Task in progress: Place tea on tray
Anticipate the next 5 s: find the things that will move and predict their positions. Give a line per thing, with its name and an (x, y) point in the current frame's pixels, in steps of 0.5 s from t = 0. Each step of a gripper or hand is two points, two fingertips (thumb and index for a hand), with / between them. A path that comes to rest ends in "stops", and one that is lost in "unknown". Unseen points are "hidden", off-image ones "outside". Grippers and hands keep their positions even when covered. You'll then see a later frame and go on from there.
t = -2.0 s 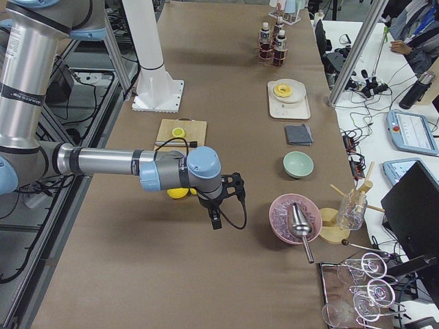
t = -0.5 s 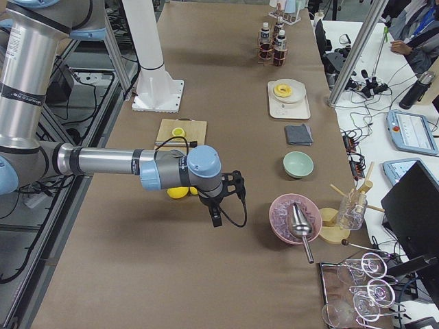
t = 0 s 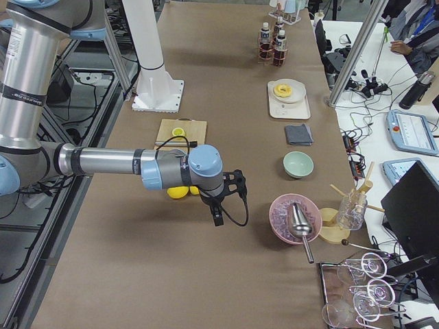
robot's left gripper: outside outside outside outside outside outside outside outside/(242, 1) (253, 2)/(251, 7) (262, 15)/(260, 21) (266, 21)/(265, 28)

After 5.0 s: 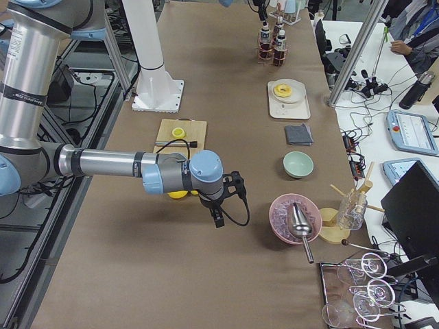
dark tea bottle with white cap: (265, 41) (265, 41) (265, 41) (265, 39) (266, 31) (267, 24) (263, 26) (246, 52) (230, 78) (226, 83) (226, 84)
robot's left gripper: (266, 21)/(265, 28) (267, 24)/(267, 30) (267, 26)/(267, 30) (267, 27)/(267, 30) (269, 23)/(268, 26) (276, 1)/(276, 4) (267, 17)/(268, 19) (248, 44)/(250, 47) (233, 64)/(234, 67) (231, 68)/(232, 71) (229, 66)/(231, 73)
robot's right gripper: (211, 200)/(219, 222) (211, 200)/(218, 222) (211, 198)/(218, 220) (212, 195)/(219, 218) (214, 194)/(220, 216) (215, 193)/(222, 215) (215, 193)/(222, 215) (215, 193)/(222, 215) (215, 193)/(222, 215) (215, 193)/(221, 215) (216, 189)/(222, 212)

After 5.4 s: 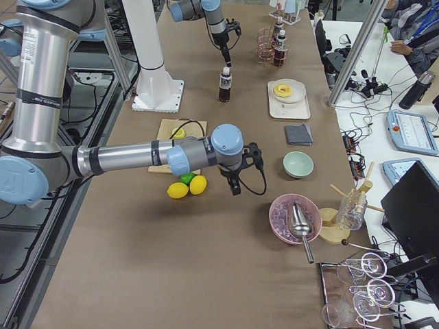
dark tea bottle with white cap: (225, 86) (225, 86) (225, 86) (225, 86) (225, 86) (225, 86) (229, 84) (234, 82) (249, 83) (277, 89) (291, 97)
hand on the left: (390, 8)/(385, 8) (384, 23)/(379, 25) (385, 27)/(378, 29) (386, 28)/(379, 31) (386, 28)/(379, 31) (386, 29)/(379, 31) (386, 28)/(379, 31) (387, 28)/(379, 31) stops
robot's left gripper: (226, 61)/(229, 68) (239, 43)/(239, 51) (251, 27)/(250, 34) (252, 19)/(249, 25) (249, 15)/(245, 20) (245, 15)/(241, 19) (244, 14)/(240, 19) (244, 14)/(240, 19) (239, 13)/(235, 18) stops
robot's right gripper: (228, 169)/(235, 190) (242, 108)/(246, 127) (233, 67)/(233, 82) (223, 57)/(222, 70) (223, 62)/(222, 74) (223, 66)/(222, 76) (224, 69)/(223, 75) (226, 68)/(226, 72) (247, 67)/(247, 72) (284, 73)/(284, 77) (295, 81)/(296, 85)

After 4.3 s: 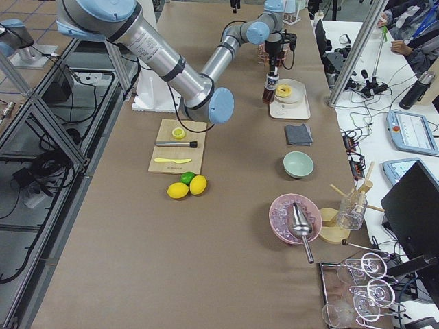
dark tea bottle with white cap: (271, 86) (290, 96) stops
hand on the left: (385, 25)/(379, 27) (385, 25)/(379, 27) (391, 26)/(384, 29) (396, 27)/(390, 30) (402, 28)/(396, 31) (398, 29)/(392, 32) (393, 30)/(387, 32) (390, 30)/(383, 33) stops
robot's left gripper: (239, 11)/(235, 16) (239, 10)/(235, 15) (240, 11)/(236, 15) (240, 11)/(236, 15) (240, 11)/(236, 15) (241, 11)/(238, 15) (240, 12)/(237, 16) (241, 3)/(238, 9) outside/(238, 1) outside outside
robot's right gripper: (273, 71)/(273, 76) (294, 79)/(294, 83) (296, 82)/(296, 86) (293, 82)/(294, 86) (293, 83)/(294, 88) (289, 77)/(290, 90) (275, 98)/(278, 113) (265, 146)/(272, 163) (243, 182)/(250, 203) (230, 197)/(237, 220) (227, 201)/(234, 224)

